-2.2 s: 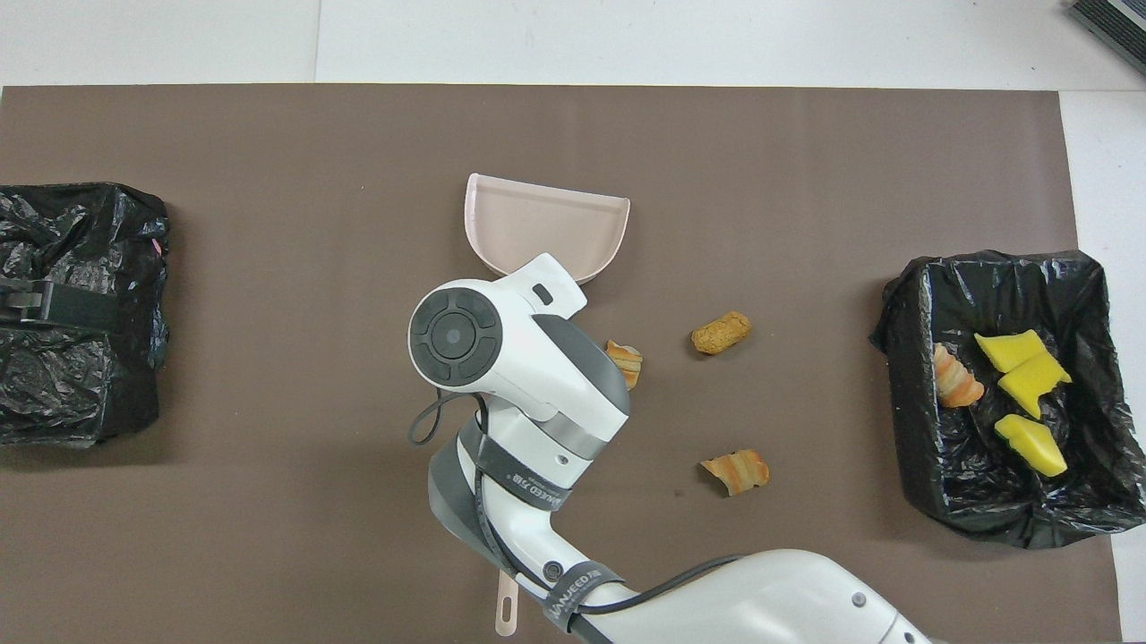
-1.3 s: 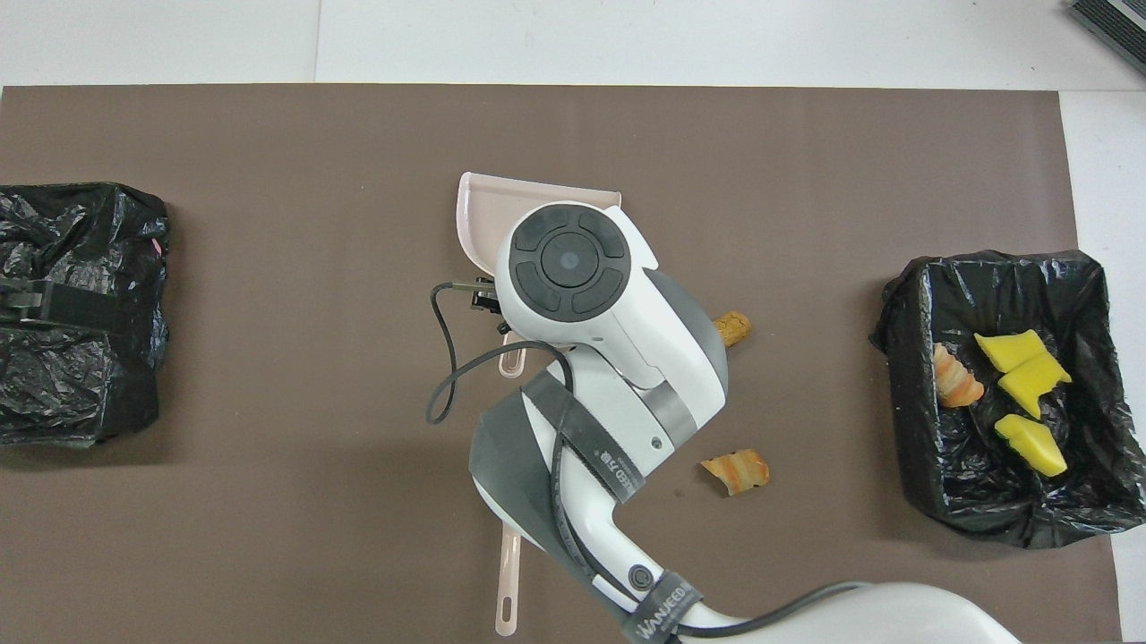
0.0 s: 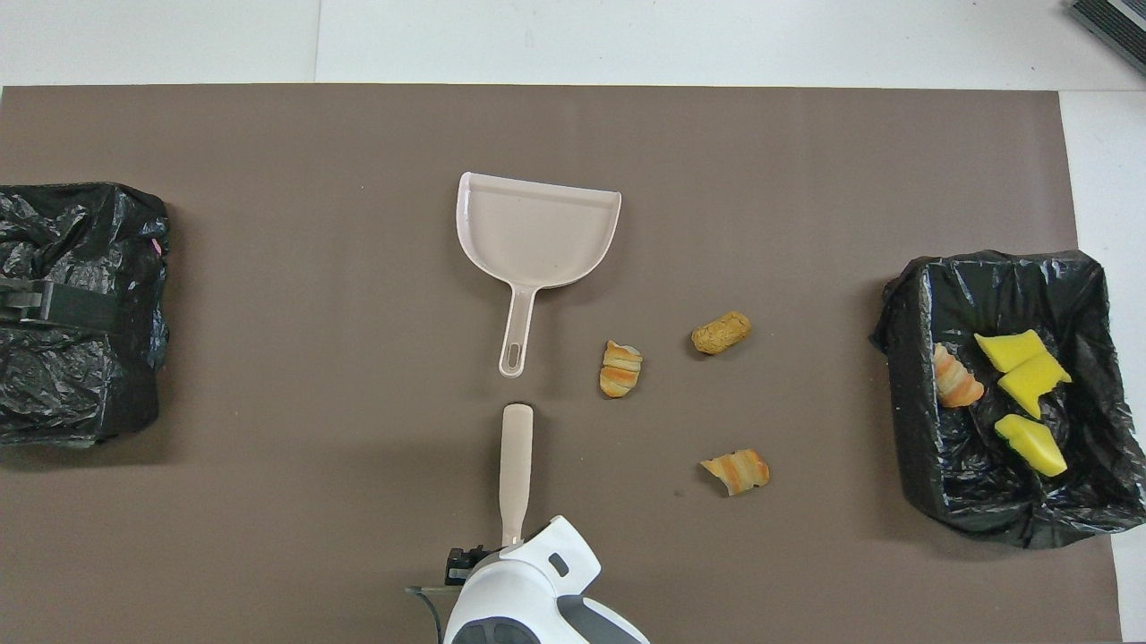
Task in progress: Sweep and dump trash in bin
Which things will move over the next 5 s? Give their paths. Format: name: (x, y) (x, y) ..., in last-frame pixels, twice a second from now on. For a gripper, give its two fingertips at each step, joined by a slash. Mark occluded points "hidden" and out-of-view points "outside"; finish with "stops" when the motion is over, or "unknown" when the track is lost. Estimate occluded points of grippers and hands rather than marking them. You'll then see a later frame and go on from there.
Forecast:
pink dustpan: (535, 247) (535, 247) (535, 247) (535, 247) (535, 247) (535, 247) (535, 247) (537, 247) (540, 243) (490, 232) (423, 271)
beige hand brush: (512, 510) (514, 511) (516, 512) (558, 490) (659, 449) (749, 400) (773, 379) (765, 381) (751, 376) (759, 352) (770, 411)
brown nugget: (720, 333) (720, 333) (720, 333) (720, 333) (720, 333) (720, 333) (709, 336) (690, 343) (677, 347) stops
robot's left gripper: (113, 319)/(9, 316) (113, 319)/(9, 316) (113, 319)/(9, 316) (114, 320)/(9, 316) (164, 297)/(60, 297) (472, 244)/(393, 246) (554, 318)/(488, 309) (554, 343)/(493, 332) (522, 333)/(499, 326) (416, 307)/(396, 292) (280, 318)/(275, 293)
robot's right gripper: (549, 559)/(481, 552) (543, 566)/(486, 561) (522, 564)/(503, 563) (533, 555)/(513, 552) (665, 508)/(645, 501) (760, 451)/(739, 449) (809, 415)/(790, 420) (799, 420)/(782, 429) (788, 416)/(771, 426) (800, 391)/(782, 400) (789, 469)/(767, 470)

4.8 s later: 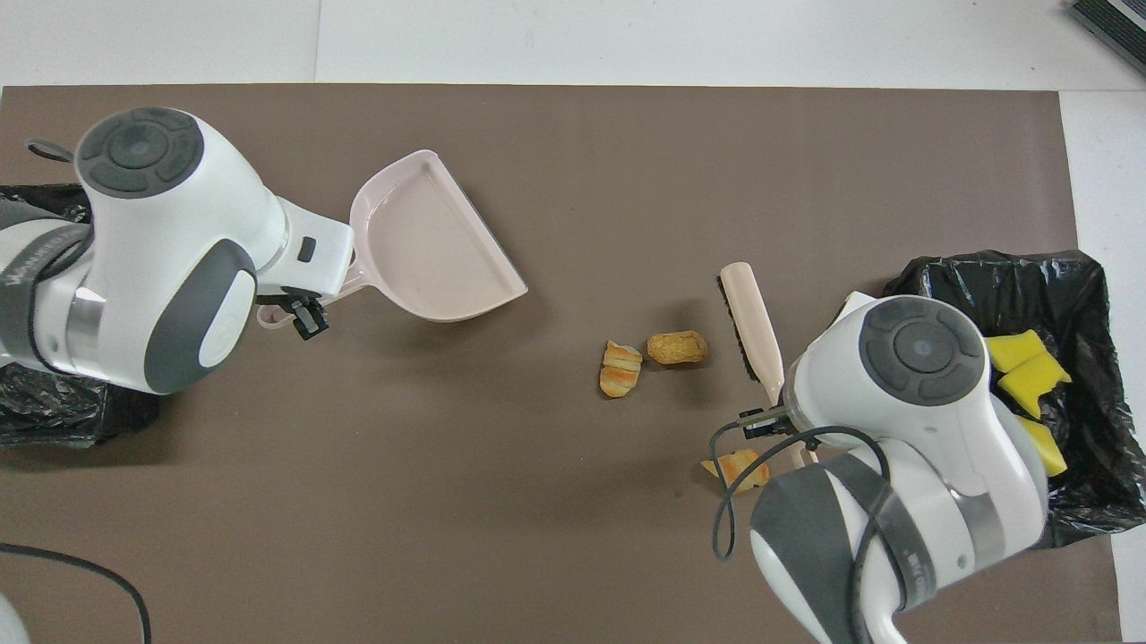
pink dustpan: (417, 249) (431, 308) (463, 321) (476, 330) (488, 340) (509, 348) (513, 353) (510, 360) (490, 351) (475, 336) (435, 309)
beige hand brush: (765, 361) (778, 491) (759, 529) (712, 463) (674, 414) (684, 389) (703, 388) (635, 405) (584, 398) (590, 397) (584, 444)
brown nugget: (677, 347) (677, 347) (677, 347) (677, 347) (655, 334) (639, 324) (630, 325) (583, 325) (513, 316) (468, 301) (421, 275)
striped pastry piece: (620, 368) (620, 368) (620, 368) (620, 368) (613, 366) (609, 365) (602, 367) (564, 375) (500, 370) (459, 359) (416, 333)
striped pastry piece: (736, 472) (736, 472) (733, 471) (686, 412) (652, 377) (644, 370) (638, 372) (599, 377) (540, 375) (502, 362) (463, 334)
robot's left gripper: (309, 311)/(296, 289) (302, 328)/(300, 303) (347, 339)/(345, 315) (352, 346)/(350, 322) (378, 361)/(377, 337) (396, 371)/(394, 347) (397, 376)/(395, 353) (402, 386)/(399, 363) (397, 392)/(393, 369) (378, 382)/(371, 360) (321, 356)/(312, 334)
robot's right gripper: (797, 420)/(777, 425) (781, 548)/(760, 541) (753, 588)/(734, 579) (697, 518)/(680, 510) (656, 458)/(638, 450) (694, 449)/(674, 447) (731, 445)/(712, 446) (640, 456)/(622, 458) (560, 450)/(541, 451) (615, 442)/(595, 444) (614, 487)/(593, 488)

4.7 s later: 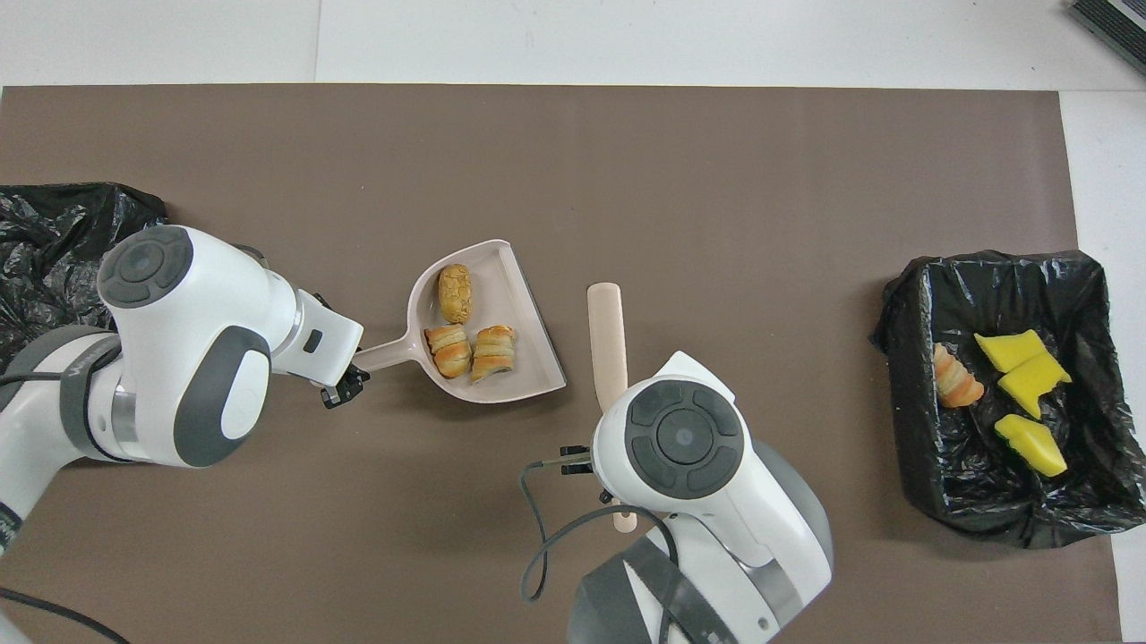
pink dustpan: (469, 327) (405, 293) (348, 277) (254, 242) (120, 248) (13, 291) (0, 341) (0, 375) (0, 390) (4, 385) (16, 342)
beige hand brush: (612, 399) (559, 484) (534, 547) stops
brown nugget: (455, 293) (391, 259) (328, 246) (233, 211) (89, 219) hidden hidden hidden hidden (9, 302) hidden
striped pastry piece: (448, 351) (389, 318) (332, 303) (244, 274) (104, 287) hidden hidden hidden hidden (30, 354) hidden
striped pastry piece: (492, 352) (437, 318) (380, 300) (298, 265) (161, 273) (22, 308) hidden hidden hidden (73, 365) hidden
robot's left gripper: (359, 374)/(352, 352) (295, 346)/(284, 324) (236, 337)/(223, 317) (154, 313)/(137, 292) outside outside outside outside outside outside outside
robot's right gripper: (629, 455)/(608, 457) (570, 544)/(549, 546) (546, 603)/(527, 605) (546, 609)/(520, 611) (580, 561)/(507, 566) (683, 432)/(606, 456) (831, 343)/(753, 372) (975, 296)/(888, 311) (1094, 306)/(1003, 303) (1092, 306)/(996, 304) (1082, 303)/(985, 305)

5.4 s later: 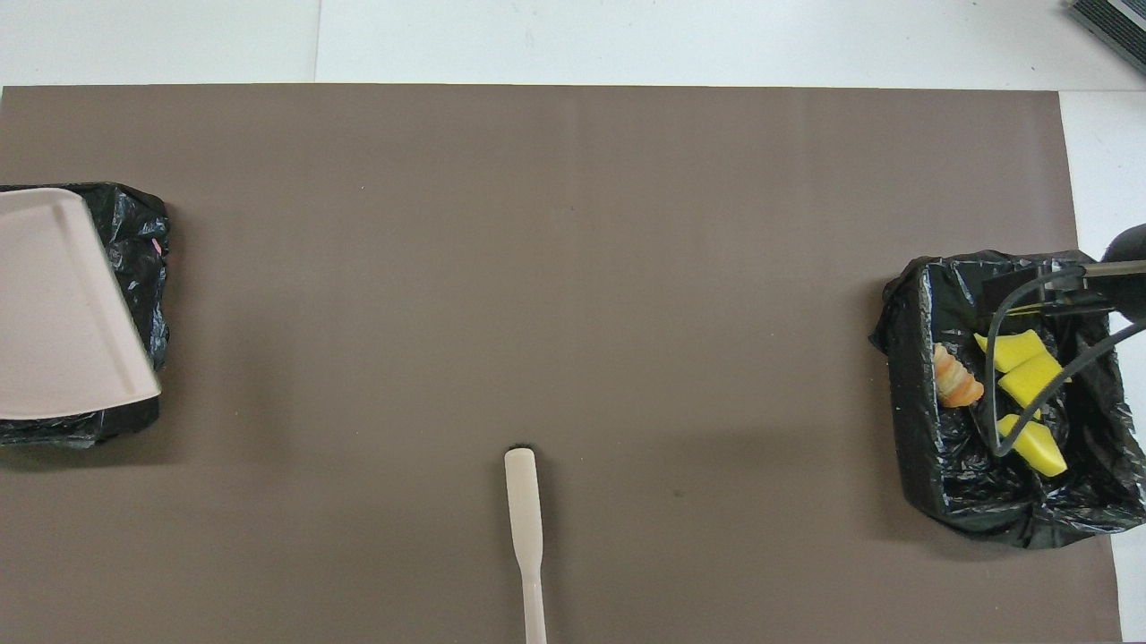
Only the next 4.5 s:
pink dustpan: (27, 308) (256, 261) (420, 225) (516, 230) (520, 253) (509, 259) stops
robot's left gripper: outside (149, 342)/(122, 317) (365, 296)/(336, 285) (510, 303)/(485, 300) (522, 341)/(499, 341) (514, 343)/(490, 344) (515, 325)/(456, 330) (386, 292)/(305, 297) (190, 320)/(99, 314) (101, 339)/outside

